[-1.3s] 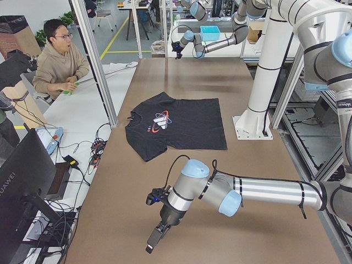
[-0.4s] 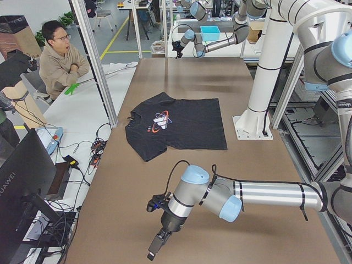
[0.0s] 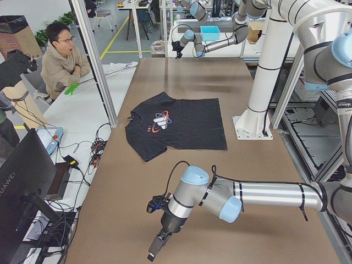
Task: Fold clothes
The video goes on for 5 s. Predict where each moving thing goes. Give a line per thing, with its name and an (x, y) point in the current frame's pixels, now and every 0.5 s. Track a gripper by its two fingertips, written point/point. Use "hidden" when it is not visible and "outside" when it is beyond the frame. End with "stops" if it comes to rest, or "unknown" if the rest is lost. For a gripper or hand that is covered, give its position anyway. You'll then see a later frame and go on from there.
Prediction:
right gripper: (176, 58)/(179, 58) (174, 67)/(176, 67) (171, 75)/(173, 75) (169, 84)/(170, 84) (166, 88)/(168, 88) (164, 91)/(165, 91) (162, 92)/(163, 93) (161, 93)/(162, 94) (160, 96)/(162, 96) (160, 98)/(162, 99) (160, 100)/(161, 101)

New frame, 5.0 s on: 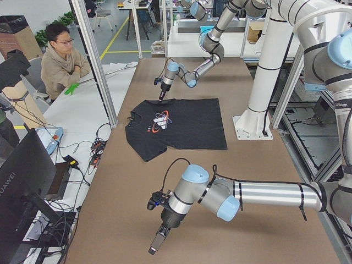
left gripper: (149, 252)/(153, 255) (147, 225)/(150, 227) (144, 197)/(148, 199) (142, 169)/(145, 171) (144, 163)/(147, 164) (148, 153)/(150, 154) (152, 143)/(154, 143) (155, 132)/(158, 133) (156, 130)/(159, 131) stops
right gripper: (159, 101)/(161, 101) (162, 102)/(163, 102) (164, 103)/(166, 103) (166, 104)/(168, 104) stops

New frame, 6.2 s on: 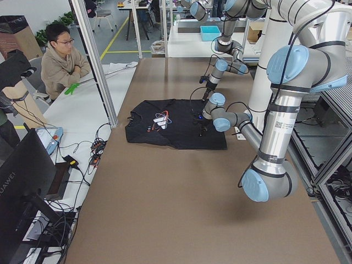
left gripper: (200, 136)/(206, 131) (203, 135)/(209, 131) (206, 134)/(213, 130) (208, 134)/(215, 129) (209, 135)/(216, 130) (209, 135)/(216, 131) (212, 137)/(220, 132) (215, 137)/(222, 132) (217, 137)/(225, 132) (219, 139)/(227, 135) (225, 146)/(232, 143)
right gripper: (202, 101)/(204, 102) (209, 100)/(211, 101) (215, 99)/(217, 100) stops

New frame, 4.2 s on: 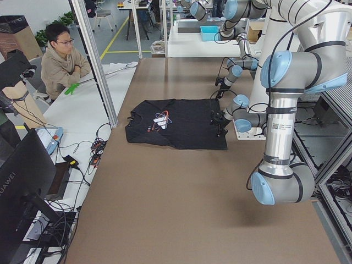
black printed T-shirt: (177, 124) (177, 124) (177, 124) (177, 124) (177, 124) (177, 124) (174, 123) (170, 123) (163, 123) (157, 123) (156, 122)
left gripper: (218, 137)/(225, 133) (220, 141)/(228, 136) (228, 149)/(235, 147) (228, 149)/(235, 148) (228, 148)/(232, 148) (227, 147)/(230, 148) (219, 138)/(221, 139) (207, 127)/(209, 128) (181, 126)/(183, 127) (155, 127)/(157, 128) (144, 131)/(146, 132)
right gripper: (216, 99)/(218, 100) (216, 98)/(218, 98) (217, 97)/(219, 98) (217, 97)/(219, 98) (217, 97)/(219, 98) (217, 97)/(219, 98) (211, 94)/(213, 94) (201, 88)/(204, 89) (183, 84)/(185, 84) (164, 82)/(167, 83) (159, 84)/(161, 85)

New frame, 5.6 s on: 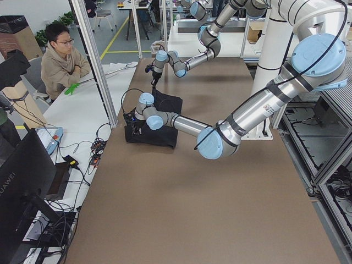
black printed T-shirt: (155, 122) (154, 122) (154, 123) (154, 123) (154, 123) (154, 123) (157, 122) (167, 120) (177, 118) (187, 118) (194, 118)
left gripper: (133, 135)/(135, 136) (133, 136)/(137, 135) (134, 137)/(140, 134) (136, 138)/(142, 133) (137, 138)/(143, 132) (138, 137)/(143, 131) (138, 137)/(144, 131) (138, 135)/(144, 131) (139, 134)/(145, 131) (141, 132)/(147, 130) (148, 132)/(154, 130)
right gripper: (152, 86)/(155, 87) (150, 87)/(153, 89) (152, 89)/(154, 91) (155, 90)/(157, 92) (163, 93)/(165, 95) (171, 96)/(174, 98) (182, 99)/(184, 100) (198, 99)/(200, 100) (214, 99)/(216, 99) (225, 100)/(227, 99) (230, 101)/(233, 100)

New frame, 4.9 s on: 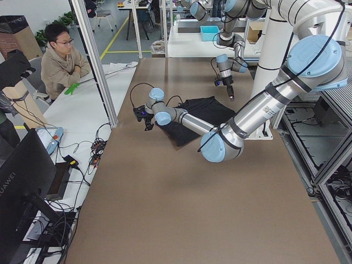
black printed T-shirt: (194, 118) (194, 118) (194, 118) (194, 118) (194, 118) (193, 118) (186, 121) (179, 124) (172, 126) stops
left gripper: (145, 131)/(151, 129) (164, 136)/(170, 134) (182, 142)/(188, 138) (182, 147)/(188, 145) (179, 147)/(183, 146) (173, 144)/(176, 145) (159, 137)/(161, 138) (145, 129)/(147, 130) (132, 123)/(134, 124) (137, 126)/(143, 122) (140, 128)/(146, 122)
right gripper: (231, 101)/(234, 100) (224, 100)/(227, 100) (216, 99)/(220, 100) (215, 99)/(219, 100) (215, 99)/(219, 100) (215, 100)/(219, 100) (213, 101)/(216, 101) (211, 101)/(213, 102) (208, 103)/(210, 103) (207, 108)/(210, 107) (208, 112)/(213, 108)

